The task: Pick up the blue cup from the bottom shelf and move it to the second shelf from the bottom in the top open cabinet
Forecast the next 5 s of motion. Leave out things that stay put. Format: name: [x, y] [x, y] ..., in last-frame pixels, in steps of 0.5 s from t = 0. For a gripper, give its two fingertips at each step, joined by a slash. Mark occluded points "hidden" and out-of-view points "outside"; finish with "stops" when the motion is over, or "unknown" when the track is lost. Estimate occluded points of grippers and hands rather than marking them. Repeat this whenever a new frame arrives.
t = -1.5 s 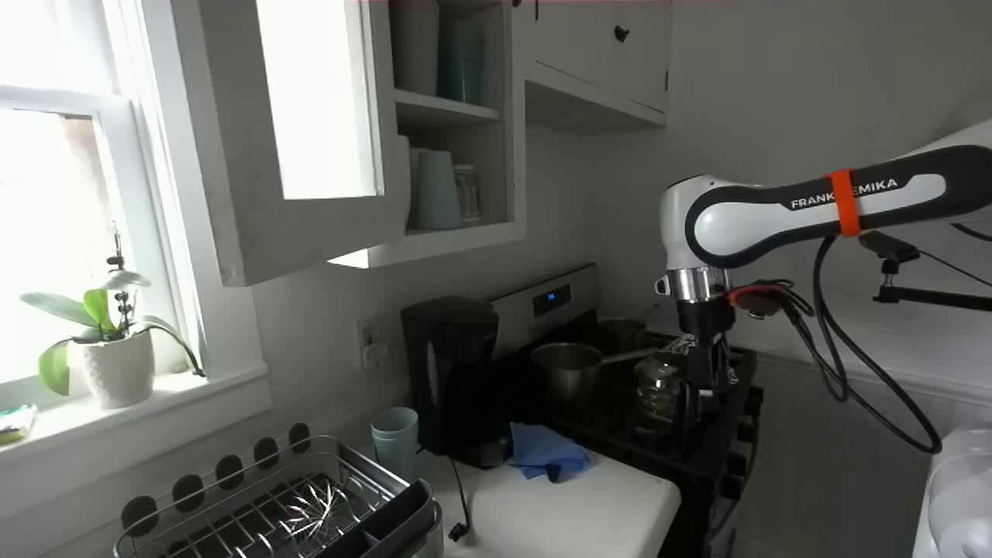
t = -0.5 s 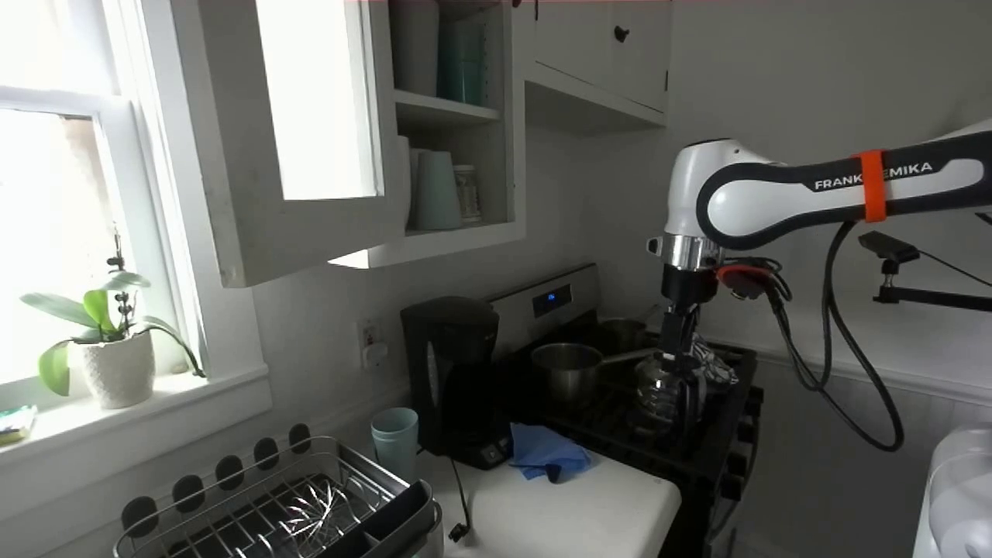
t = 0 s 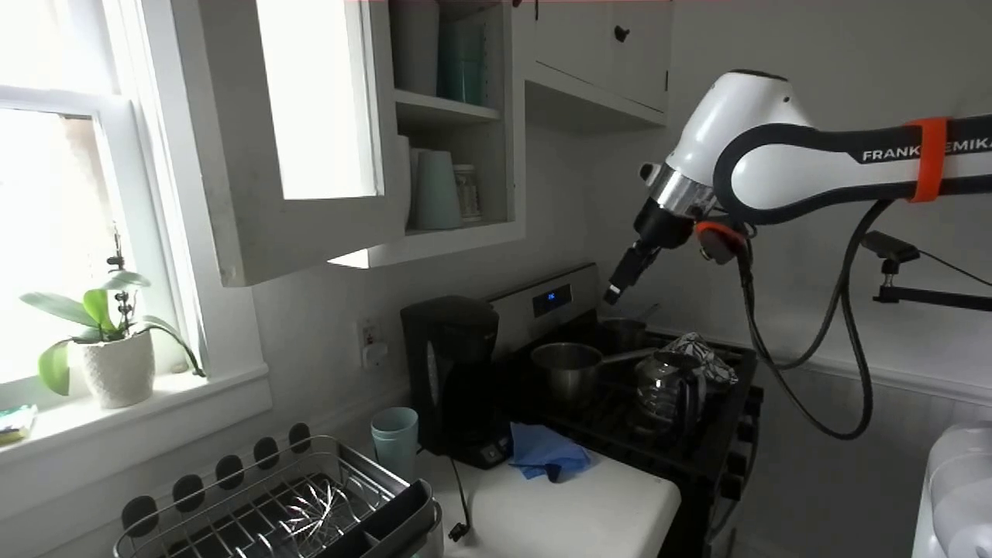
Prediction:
gripper: [628, 283]/[609, 300] [591, 232]/[569, 247] [585, 230]/[563, 245] [519, 201]/[497, 214] [494, 175]/[468, 184] [475, 171]/[448, 177] [461, 169]/[433, 173] [454, 172]/[425, 175] [449, 175]/[419, 178] [444, 176]/[413, 178] [438, 180]/[413, 181]

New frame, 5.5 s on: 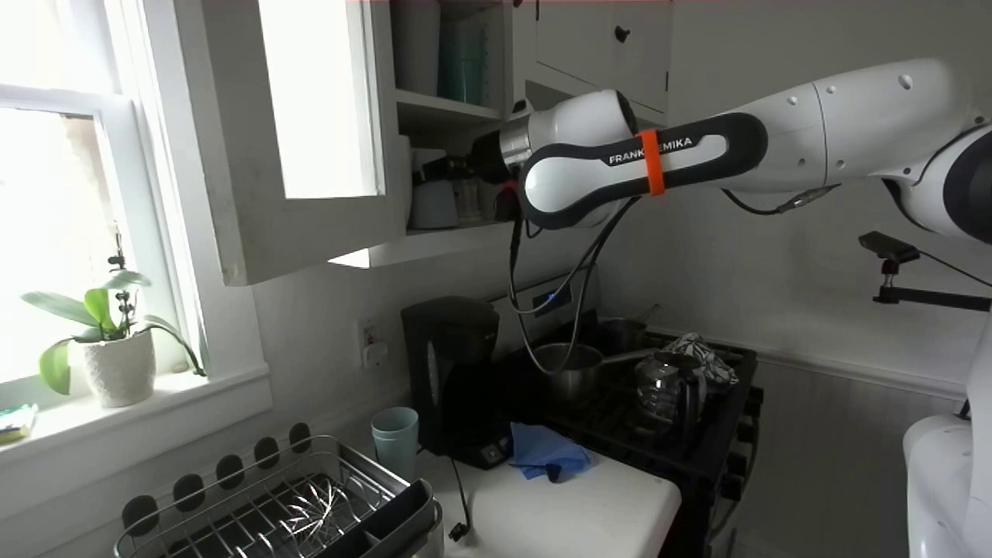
light blue cup: [434, 189] [450, 178] [468, 169] [476, 136] [481, 94] [475, 76] [474, 61] [475, 40] [467, 39] [453, 42] [436, 47]
gripper: [439, 178]/[415, 179] [453, 167]/[430, 167] [470, 162]/[451, 164] [485, 135]/[470, 138] [484, 82]/[470, 86] [475, 62]/[459, 66] [478, 47]/[459, 48] [483, 23]/[461, 19] [481, 21]/[456, 10] [462, 31]/[436, 17] [449, 31]/[423, 16]

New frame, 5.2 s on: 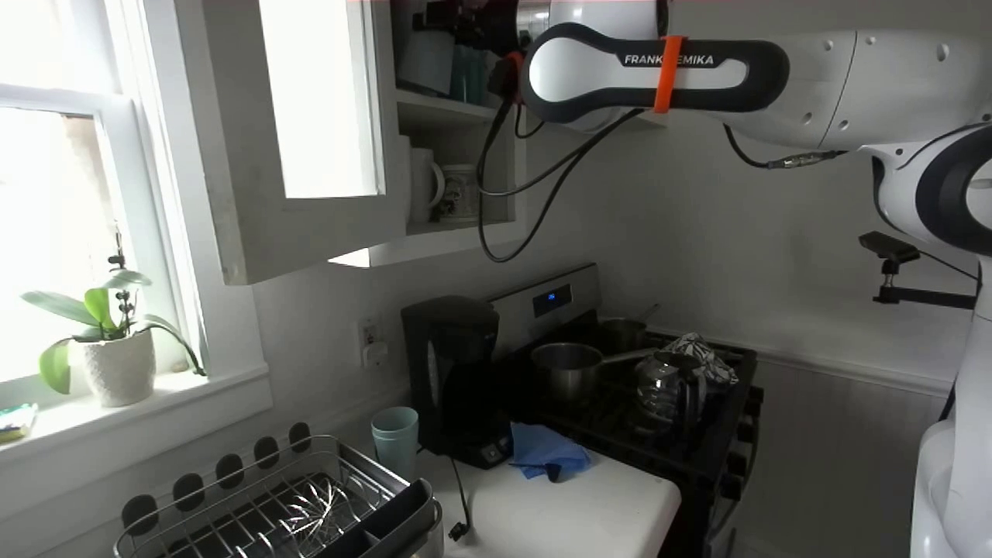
gripper: [442, 36]/[415, 22] [430, 38]/[402, 25] [429, 44]/[394, 29] [431, 42]/[395, 27] [429, 29]/[393, 9] [441, 11]/outside [451, 10]/outside outside [509, 3]/outside [536, 18]/outside [545, 30]/[521, 1]

